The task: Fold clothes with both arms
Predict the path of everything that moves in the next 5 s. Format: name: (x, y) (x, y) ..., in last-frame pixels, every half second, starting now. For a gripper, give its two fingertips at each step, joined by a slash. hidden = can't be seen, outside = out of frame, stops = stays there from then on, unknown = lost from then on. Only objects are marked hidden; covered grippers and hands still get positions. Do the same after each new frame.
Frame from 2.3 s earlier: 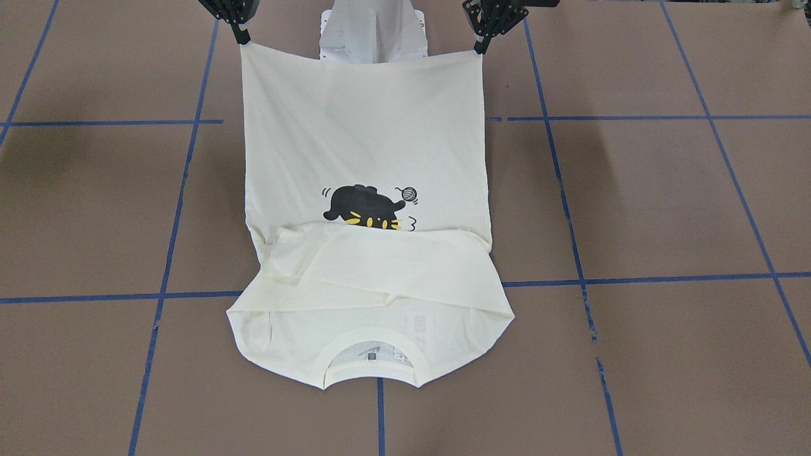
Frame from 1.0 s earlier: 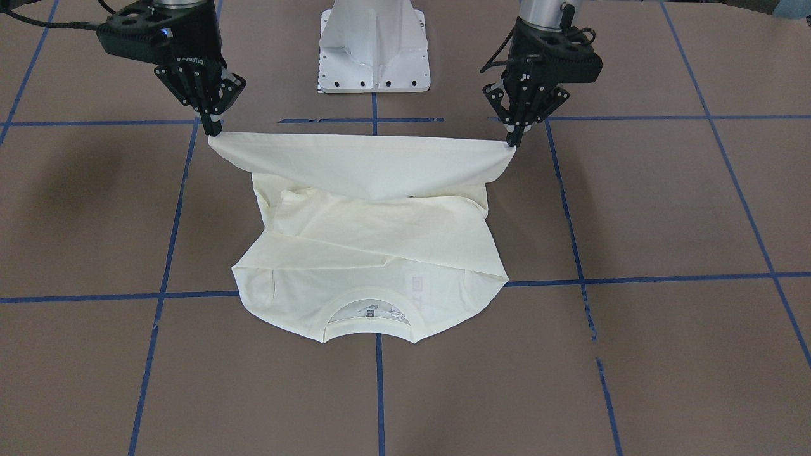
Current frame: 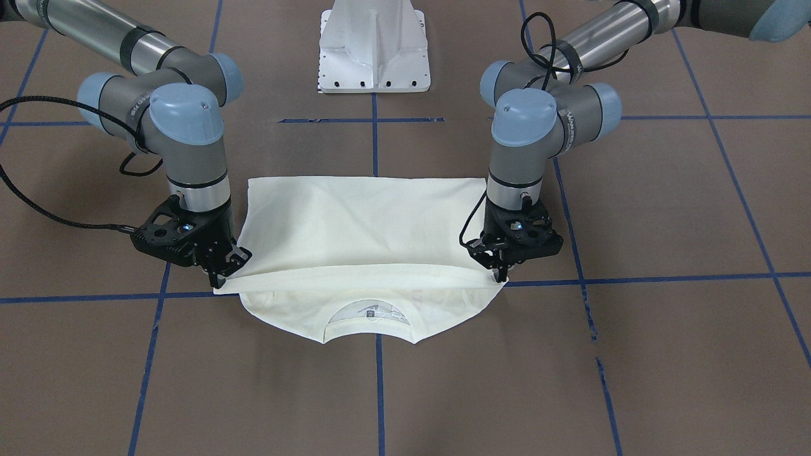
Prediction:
white T-shirt with cat print: (367, 253) (368, 253) (368, 253) (369, 253) (369, 253) (369, 253) (381, 259) (427, 282) (472, 304) (481, 311) (489, 319)
robot's left gripper: (501, 278)/(500, 278) (504, 289)/(503, 289) (515, 267)/(484, 266) (509, 209)/(468, 203) (484, 193)/(465, 191) (483, 189)/(466, 188) (488, 187)/(487, 187) (561, 244)/(561, 244) (601, 370)/(601, 370) (619, 403)/(604, 403) (642, 368)/(588, 360)
robot's right gripper: (219, 283)/(219, 283) (231, 296)/(229, 296) (255, 293)/(221, 286) (259, 288)/(210, 279) (258, 288)/(208, 280) (257, 289)/(207, 281) (257, 289)/(207, 281) (256, 289)/(207, 281) (261, 284)/(210, 277) (271, 275)/(221, 268) (333, 278)/(291, 267)

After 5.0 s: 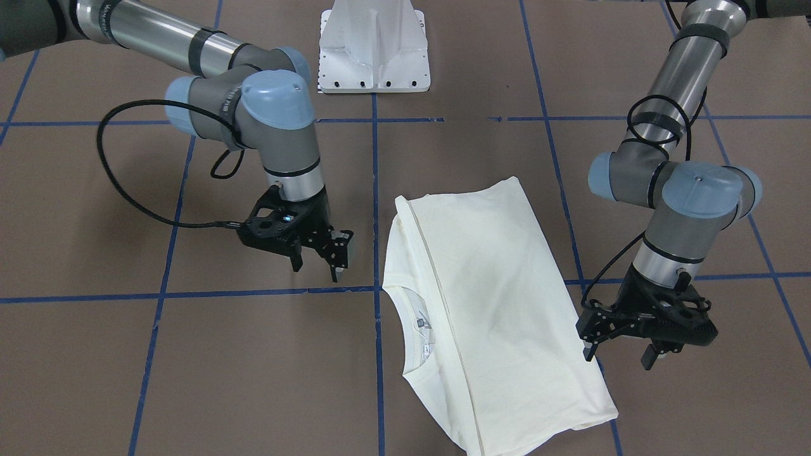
white T-shirt with cat print: (489, 319) (489, 319) (489, 319) (489, 319) (489, 319) (489, 319) (490, 319) (462, 307) (395, 277) (374, 268) (372, 267)
robot's left gripper: (642, 368)/(588, 360) (640, 357)/(586, 346) (640, 354)/(586, 344) (642, 352)/(588, 342) (642, 352)/(589, 341) (642, 352)/(589, 341) (642, 351)/(589, 341) (638, 348)/(585, 338) (636, 347)/(582, 336) (627, 339)/(575, 327) (627, 337)/(575, 325)
robot's right gripper: (334, 278)/(292, 268) (391, 288)/(364, 279) (400, 292)/(376, 284) (400, 290)/(376, 283) (401, 288)/(378, 281) (402, 285)/(380, 278) (393, 281)/(392, 281) (378, 265)/(377, 265) (303, 220)/(302, 220) (293, 194)/(282, 193) (320, 159)/(278, 163)

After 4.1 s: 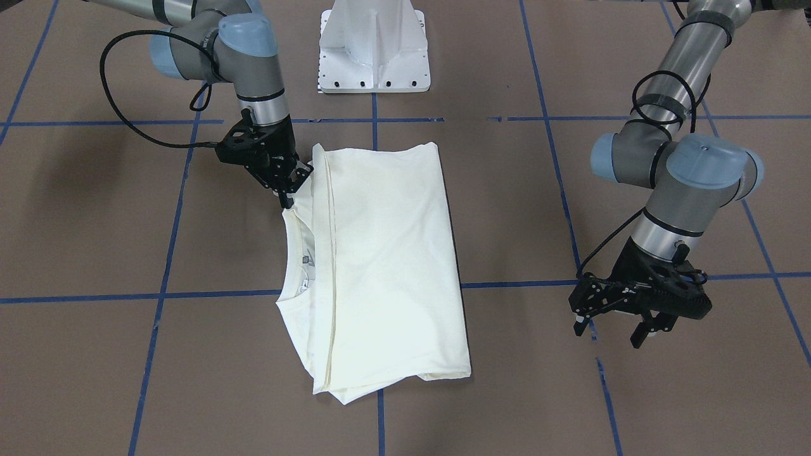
robot's left gripper: (632, 345)/(579, 333) (627, 338)/(575, 326) (627, 337)/(575, 325) (626, 337)/(574, 325) (625, 335)/(573, 323) (625, 334)/(574, 322) (624, 334)/(573, 321) (623, 333)/(572, 321) (623, 333)/(573, 320) (625, 331)/(574, 318) (624, 325)/(573, 312)
robot's right gripper: (291, 209)/(290, 209) (301, 187)/(280, 185) (325, 150)/(282, 157) (323, 140)/(284, 147) (318, 142)/(299, 146) (320, 143)/(303, 146) (315, 145)/(314, 145) (312, 148)/(311, 148) (288, 149)/(285, 149) (309, 136)/(277, 138) (322, 154)/(277, 159)

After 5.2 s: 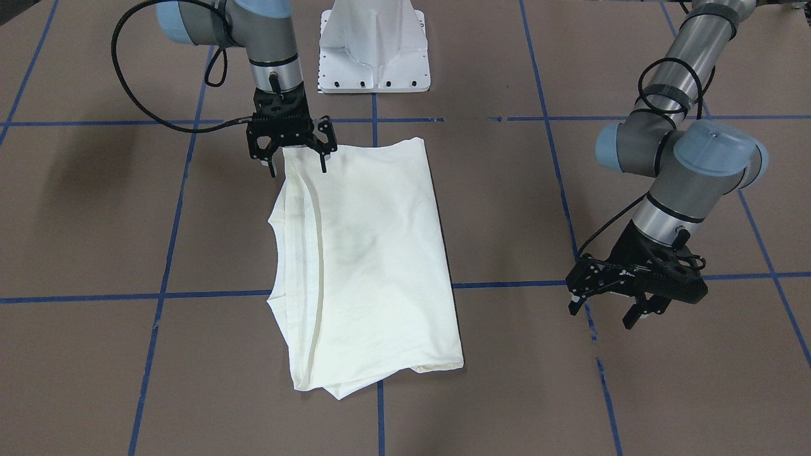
robot's left gripper: (623, 325)/(573, 312) (621, 324)/(571, 311) (619, 324)/(569, 310) (616, 322)/(566, 309) (608, 319)/(560, 306) (557, 270)/(514, 259) (509, 181)/(476, 172) (459, 153)/(443, 152) (441, 154)/(425, 155) (430, 150)/(411, 152) (424, 144)/(406, 146)
robot's right gripper: (323, 171)/(277, 176) (315, 202)/(270, 204) (315, 206)/(272, 208) (299, 211)/(255, 215) (262, 219)/(215, 223) (280, 188)/(232, 195) (276, 170)/(236, 177) stops

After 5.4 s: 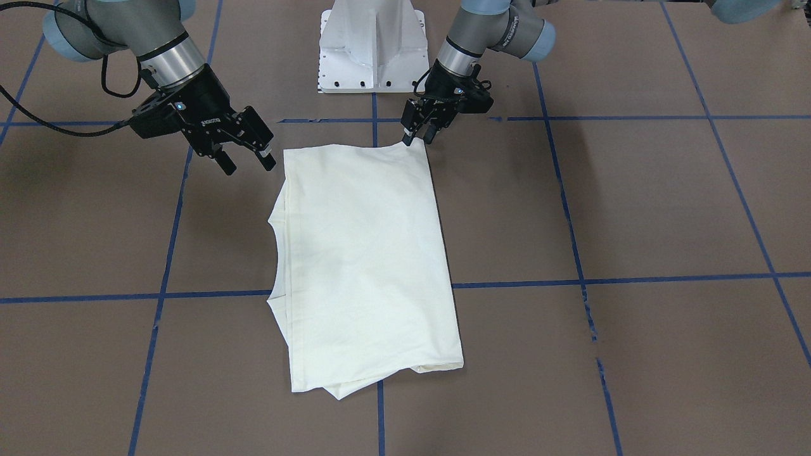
robot's left gripper: (425, 144)/(406, 145) (425, 144)/(405, 145) (423, 145)/(407, 147) (415, 147)/(412, 147) (413, 145)/(412, 145) stops
robot's right gripper: (271, 170)/(235, 174) (272, 169)/(235, 174) (273, 169)/(237, 173) (274, 169)/(237, 173) (289, 172)/(257, 170) (323, 163)/(295, 153) (325, 156)/(299, 143) (321, 161)/(295, 148) (321, 164)/(296, 150) (323, 167)/(299, 153) (325, 170)/(303, 157)

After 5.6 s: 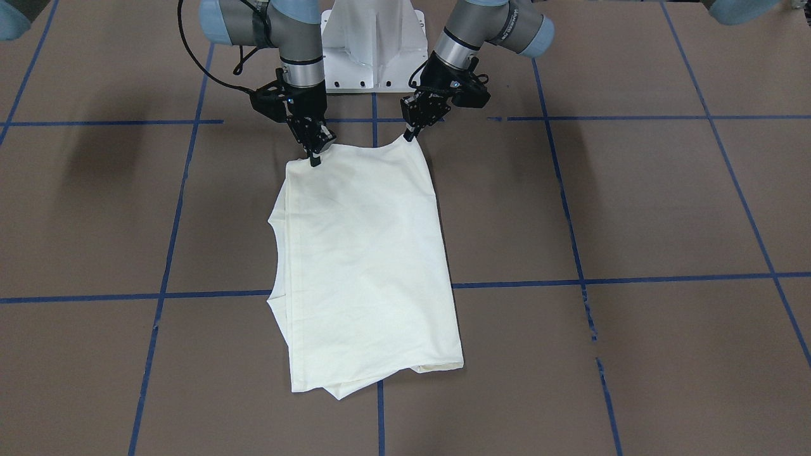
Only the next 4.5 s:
white T-shirt with cat print: (364, 266) (366, 240) (369, 218) (372, 198) (375, 179) (375, 197) (376, 205) (377, 210) stops
robot's left gripper: (408, 141)/(407, 141) (406, 124)/(405, 124) (417, 56)/(416, 56) (423, 49)/(422, 49) (427, 96)/(426, 96) (430, 141)/(428, 141) (438, 181)/(436, 181) (436, 207)/(434, 207) (436, 222)/(434, 222) (435, 223)/(433, 223)
robot's right gripper: (316, 166)/(315, 165) (322, 149)/(321, 149) (321, 81)/(319, 81) (313, 76)/(312, 75) (316, 126)/(315, 125) (321, 169)/(319, 169) (322, 194)/(321, 194) (329, 225)/(327, 225) (325, 239)/(324, 238) (323, 250)/(317, 246)

